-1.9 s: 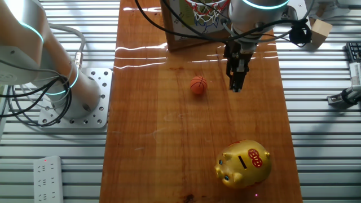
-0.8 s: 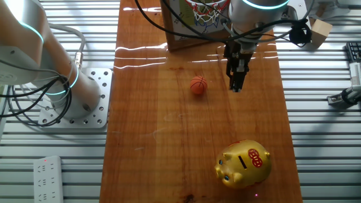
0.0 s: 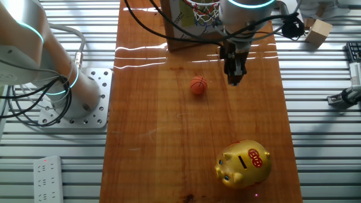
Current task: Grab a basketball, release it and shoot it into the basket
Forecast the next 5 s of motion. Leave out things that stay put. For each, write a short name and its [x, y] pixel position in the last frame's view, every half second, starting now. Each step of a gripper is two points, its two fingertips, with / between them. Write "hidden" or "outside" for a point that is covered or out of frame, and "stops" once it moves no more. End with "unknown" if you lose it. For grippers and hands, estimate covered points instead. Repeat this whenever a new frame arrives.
gripper: [228, 66]/[231, 84] [230, 73]/[231, 77] [230, 75]/[230, 75] [230, 74]/[230, 74] [230, 74]/[230, 74] [215, 66]/[215, 66] stops

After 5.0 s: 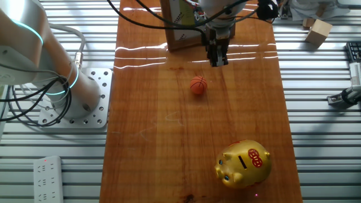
gripper: [214, 66]/[214, 66] [213, 65]/[213, 65] [207, 65]/[207, 65] [203, 68]/[203, 68] [200, 72]/[200, 72] [199, 74]/[199, 74] [200, 77]/[200, 77] [199, 78]/[199, 78] [200, 78]/[200, 78] [199, 77]/[200, 80] [199, 72]/[201, 87]

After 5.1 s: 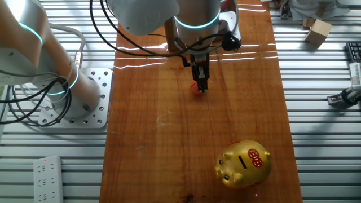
small orange basketball: [199, 85] [199, 85] [199, 85] [199, 85] [199, 85] [199, 85] [199, 85] [200, 85] [202, 80] [205, 73] [206, 62]
gripper: [199, 71]/[201, 88] [198, 70]/[201, 90] [198, 72]/[201, 92] [197, 73]/[200, 93] [198, 75]/[200, 94] [198, 75]/[200, 94] [198, 79]/[199, 91] [200, 79]/[201, 91] [202, 72]/[203, 84] [207, 65]/[208, 78] [208, 52]/[210, 65]

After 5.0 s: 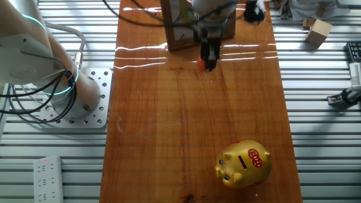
small orange basketball: [206, 62] [214, 46] [216, 33] [213, 20] [209, 12] [203, 5] [204, 3] [204, 4] [204, 4] [204, 4] [204, 1]
gripper: [208, 52]/[210, 65] [215, 36]/[217, 50] [217, 21]/[219, 34] [213, 10]/[214, 24] [209, 2]/[210, 16] outside/[204, 10] outside/[205, 9] outside/[205, 9] outside/[206, 9] outside/[206, 9] outside/[206, 3]

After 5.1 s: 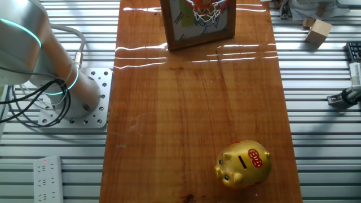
small orange basketball: [204, 0] hidden hidden hidden hidden hidden hidden hidden hidden [225, 72] [309, 128]

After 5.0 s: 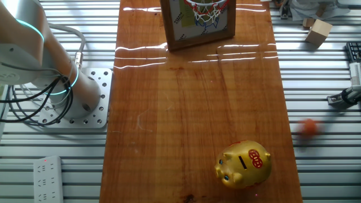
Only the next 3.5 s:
small orange basketball: [309, 128] [357, 132] [338, 131] [321, 137] [310, 147] [307, 158] [317, 160] [327, 151]
gripper: outside outside outside outside outside outside outside/[208, 3] outside/[197, 13]

